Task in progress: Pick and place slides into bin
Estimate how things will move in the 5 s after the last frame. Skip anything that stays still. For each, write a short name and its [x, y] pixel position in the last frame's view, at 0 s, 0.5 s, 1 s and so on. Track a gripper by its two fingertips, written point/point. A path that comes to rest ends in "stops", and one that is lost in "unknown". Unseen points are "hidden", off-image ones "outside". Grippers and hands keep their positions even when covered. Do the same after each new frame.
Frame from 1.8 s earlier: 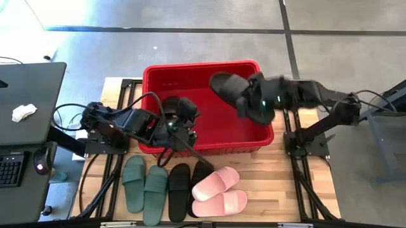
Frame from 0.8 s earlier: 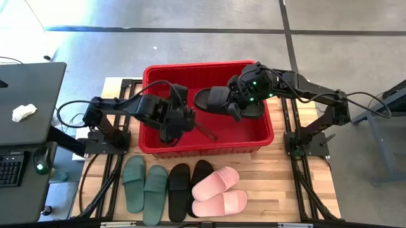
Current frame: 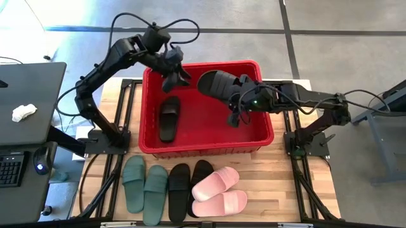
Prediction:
black slide sandal: [230, 90] [229, 87] [228, 86] [224, 88] [218, 92] [204, 102] [196, 112] [193, 114] [193, 112] [194, 111] [192, 114]
left gripper: [188, 85]/[191, 78] [195, 84]/[199, 77] [199, 82]/[202, 76] [197, 81]/[199, 78] [192, 81]/[194, 78] [186, 87]/[188, 85] [185, 94]/[187, 93] [185, 96]/[187, 95] [185, 94]/[188, 93] [186, 93]/[189, 92] [187, 97]/[193, 96]
right gripper: [227, 98]/[228, 94] [226, 95]/[228, 92] [225, 94]/[227, 91] [228, 98]/[230, 92] [232, 104]/[235, 93] [237, 109]/[239, 98] [239, 116]/[239, 105] [239, 119]/[238, 108] [236, 120]/[233, 108] [233, 120]/[229, 107] [233, 117]/[228, 103]

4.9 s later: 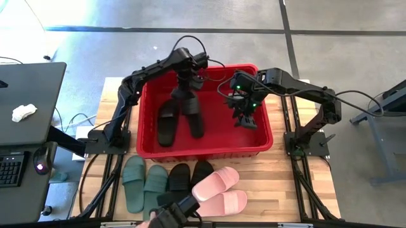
left gripper: [187, 97]/[191, 96] [188, 98]/[202, 97] [186, 103]/[200, 102] [180, 111]/[192, 108] [178, 116]/[186, 110] [176, 117]/[183, 110] [176, 118]/[183, 111] [178, 118]/[184, 111] [180, 118]/[186, 111] [182, 121]/[189, 113] [186, 123]/[192, 115]
right gripper: [233, 118]/[228, 104] [233, 112]/[228, 99] [237, 106]/[230, 94] [240, 107]/[233, 95] [240, 107]/[233, 95] [238, 105]/[232, 94] [236, 104]/[232, 92] [235, 103]/[230, 91] [234, 102]/[229, 90] [232, 101]/[228, 88] [232, 99]/[227, 86]

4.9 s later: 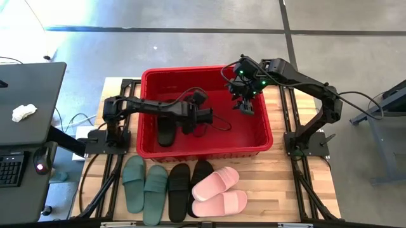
left gripper: [186, 122]/[192, 115] [186, 125]/[192, 117] [188, 125]/[193, 117] [188, 125]/[193, 117] [188, 125]/[194, 117] [189, 124]/[195, 116] [190, 123]/[196, 115] [188, 120]/[194, 113] [173, 119]/[180, 112] [159, 122]/[169, 114] [158, 124]/[168, 116]
right gripper: [232, 99]/[227, 86] [232, 98]/[227, 85] [232, 98]/[227, 85] [232, 98]/[227, 85] [232, 98]/[227, 86] [232, 98]/[227, 86] [232, 99]/[227, 86] [230, 97]/[226, 85] [232, 104]/[233, 94] [235, 110]/[239, 101] [224, 118]/[226, 109]

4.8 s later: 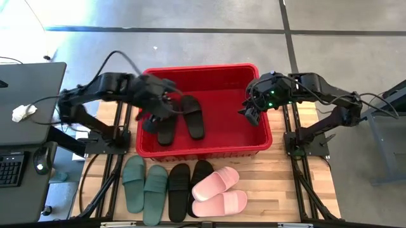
left gripper: [154, 124]/[165, 117] [165, 124]/[174, 116] [156, 114]/[159, 110] [157, 113]/[158, 109] [157, 113]/[158, 109] [157, 113]/[158, 109] [157, 114]/[158, 109] [157, 114]/[158, 110] [156, 116]/[157, 112] stops
right gripper: [237, 112]/[242, 103] [204, 126]/[204, 118] [215, 95]/[216, 88] [231, 95]/[232, 91] [239, 103]/[239, 100] [245, 114]/[245, 112] [248, 131]/[248, 129] [255, 150]/[255, 148] [251, 156]/[251, 154] [250, 167]/[251, 165] [250, 173]/[251, 170]

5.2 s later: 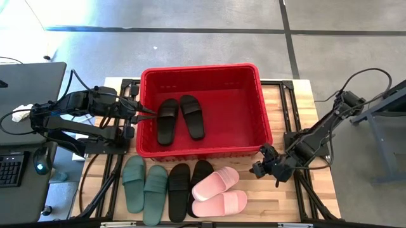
right gripper: [249, 172]/[250, 169] [247, 173]/[248, 170] [246, 181]/[246, 176] [240, 190]/[241, 185] [232, 192]/[234, 186] [228, 191]/[232, 186] [232, 181]/[235, 183] [229, 181]/[233, 182] [226, 182]/[230, 183] [224, 184]/[227, 184] [223, 184]/[225, 184]

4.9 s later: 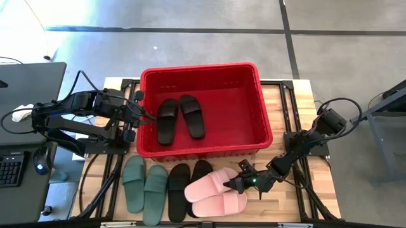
pink slide sandal: [211, 184] [211, 184] [203, 193] [206, 159] [210, 125] [216, 114] [219, 112] [218, 111] [215, 110] [213, 107] [215, 94]
left gripper: [156, 123]/[157, 119] [156, 123]/[157, 119] [151, 129]/[154, 124] [156, 131]/[160, 126] [162, 134]/[167, 129] [181, 119]/[186, 114] [191, 123]/[199, 112] [195, 122]/[202, 112] [199, 120]/[204, 112] [202, 115]/[205, 111] [204, 107]/[207, 103]
right gripper: [223, 184]/[225, 184] [222, 182]/[225, 182] [216, 190]/[219, 191] [219, 160]/[221, 160] [221, 130]/[223, 128] [224, 119]/[227, 117] [226, 117]/[229, 116] [225, 116]/[227, 114] [222, 114]/[225, 112] [222, 112]/[224, 109] [230, 110]/[233, 104]

